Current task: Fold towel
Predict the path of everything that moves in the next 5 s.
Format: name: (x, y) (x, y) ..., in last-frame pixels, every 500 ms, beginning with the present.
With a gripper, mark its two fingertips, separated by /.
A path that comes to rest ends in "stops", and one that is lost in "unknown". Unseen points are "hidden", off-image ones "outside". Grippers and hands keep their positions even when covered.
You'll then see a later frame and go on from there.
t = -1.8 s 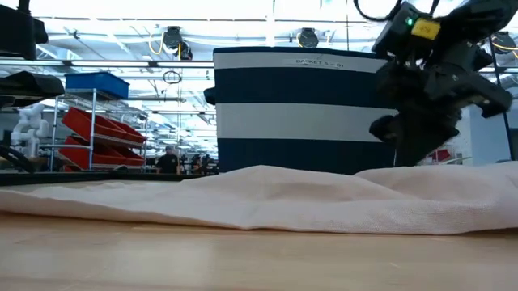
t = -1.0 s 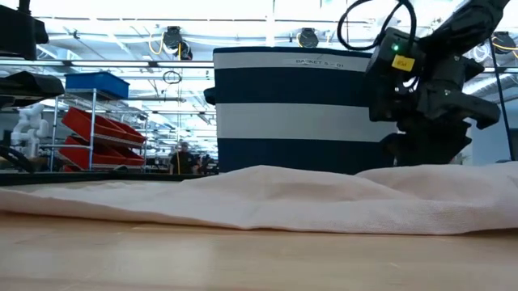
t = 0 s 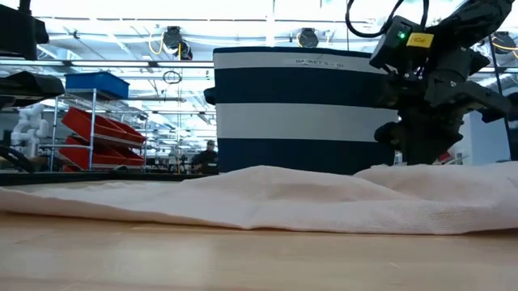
pale pink towel: (304, 200) (312, 193) (308, 197) (306, 198) (306, 198) (306, 198) (306, 198) (306, 198) (306, 198) (309, 198) (315, 197)
robot's right gripper: (408, 179)/(408, 180) (422, 154)/(422, 154) (418, 156)/(412, 157) (419, 156)/(410, 159) (413, 171)/(407, 173) (409, 166)/(409, 166) (414, 143)/(411, 145) (410, 171)/(398, 174) (412, 173)/(411, 173) (410, 156)/(410, 156) (412, 140)/(412, 140)

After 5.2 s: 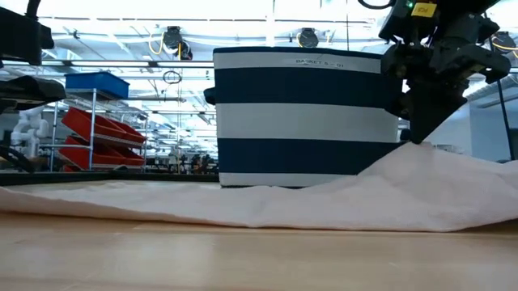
pale pink towel: (317, 197) (313, 198) (312, 202) (312, 202) (312, 202) (310, 202) (303, 198) (293, 193) (283, 193) (281, 194) (276, 198)
robot's left gripper: outside outside outside outside (68, 159)/(39, 165) (90, 199)/(81, 209) (108, 200)/(102, 212) (87, 193)/(82, 207) (77, 190)/(71, 205) stops
robot's right gripper: (415, 143)/(414, 143) (410, 128)/(396, 136) (371, 77)/(353, 93) (325, 98)/(307, 112) (281, 130)/(261, 134) (332, 184)/(304, 184) (325, 180)/(299, 181) (287, 170)/(269, 168) (383, 135)/(361, 142) (479, 155)/(447, 163) outside/(504, 206)

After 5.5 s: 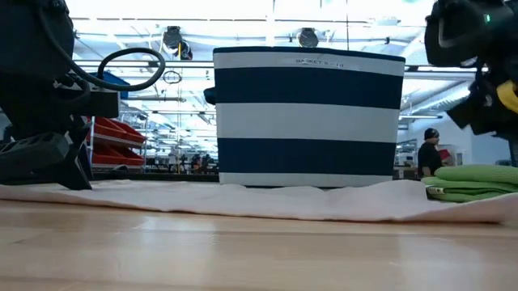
pale pink towel: (270, 201) (268, 201) (257, 201) (257, 201) (254, 201) (248, 193) (254, 186) (258, 193) (256, 205) stops
robot's left gripper: (79, 190)/(72, 205) (79, 190)/(73, 205) (89, 165)/(82, 180) (113, 151)/(109, 165) (166, 151)/(163, 163) (184, 183)/(182, 195) (192, 186)/(190, 199) (190, 187)/(183, 202) stops
robot's right gripper: outside (486, 141)/(455, 149) (471, 115)/(426, 130) (503, 187)/(444, 185) (462, 226)/(426, 215) (418, 180)/(418, 179) (359, 117)/(359, 117) (486, 134)/(474, 135) (443, 166)/(401, 162) (449, 203)/(420, 198) (417, 183)/(400, 181)

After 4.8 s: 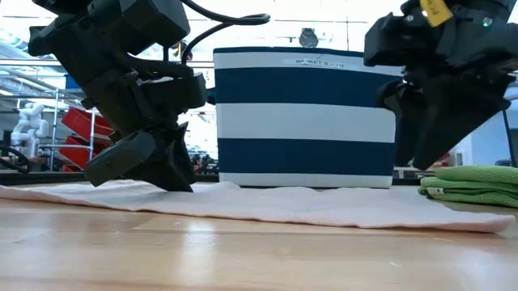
pale pink towel: (256, 205) (256, 205) (256, 203) (268, 200) (274, 199) (272, 201) (266, 203) (264, 205) (269, 206) stops
robot's left gripper: (189, 190)/(182, 205) (189, 189)/(182, 205) (192, 188)/(185, 204) (192, 188)/(186, 203) (206, 173)/(199, 189) (276, 148)/(272, 157) (291, 173)/(293, 183) (280, 193)/(275, 205) (298, 172)/(294, 182) (308, 165)/(307, 172) (311, 191)/(309, 201)
robot's right gripper: (421, 168)/(402, 166) (428, 201)/(412, 198) (422, 210)/(415, 208) (417, 186)/(416, 186) (410, 167)/(410, 167) (421, 173)/(421, 173) (430, 209)/(430, 209) (438, 208)/(437, 208) (435, 154)/(416, 157) (513, 164)/(445, 170) outside/(463, 233)

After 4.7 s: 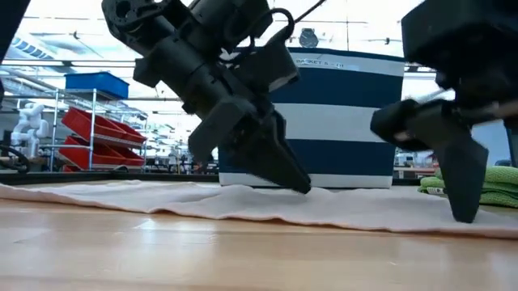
pale pink towel: (270, 207) (270, 208) (259, 199) (253, 177) (238, 178) (232, 178) (223, 181) (210, 191) (215, 187) (215, 194) (215, 200)
robot's left gripper: (310, 179)/(307, 187) (312, 194)/(310, 203) (313, 193)/(311, 202) (314, 192)/(312, 201) (289, 186)/(288, 198) (255, 146)/(252, 158) (202, 166)/(195, 180) (202, 168)/(195, 181) (204, 168)/(197, 181) (206, 167)/(200, 180) (209, 166)/(203, 179)
robot's right gripper: outside/(466, 219) (516, 241)/(495, 238) (425, 159)/(424, 159) (301, 104)/(301, 104) (286, 114)/(284, 113) (282, 116)/(281, 115) (262, 120)/(261, 119) (247, 145)/(232, 129) (351, 163)/(329, 156) (392, 205)/(370, 199) (386, 208)/(385, 208)

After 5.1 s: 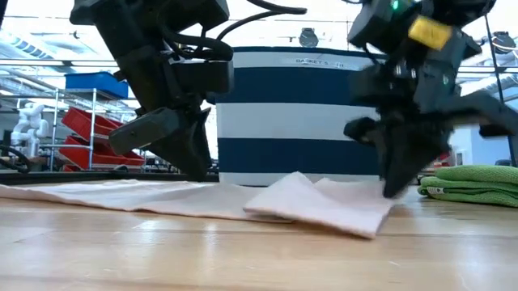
pale pink towel: (215, 201) (192, 194) (175, 192) (172, 195) (172, 195) (172, 195) (172, 195) (172, 195) (174, 195) (178, 195) (181, 195)
robot's left gripper: (209, 167)/(202, 179) (210, 169)/(202, 181) (204, 169)/(194, 182) (192, 171)/(180, 185) (199, 147)/(187, 158) (243, 109)/(223, 110) (254, 156)/(232, 162) (239, 207)/(213, 218) (236, 209)/(211, 221) (225, 217)/(194, 227) (202, 227)/(160, 234)
robot's right gripper: (386, 198)/(385, 198) (297, 137)/(297, 137) (248, 159)/(247, 158) (268, 153)/(260, 147) (303, 154)/(290, 154) (311, 185)/(303, 183) (296, 178)/(290, 176) (299, 192)/(292, 192) (297, 187)/(289, 188) (299, 186)/(298, 186) (313, 193)/(312, 193)

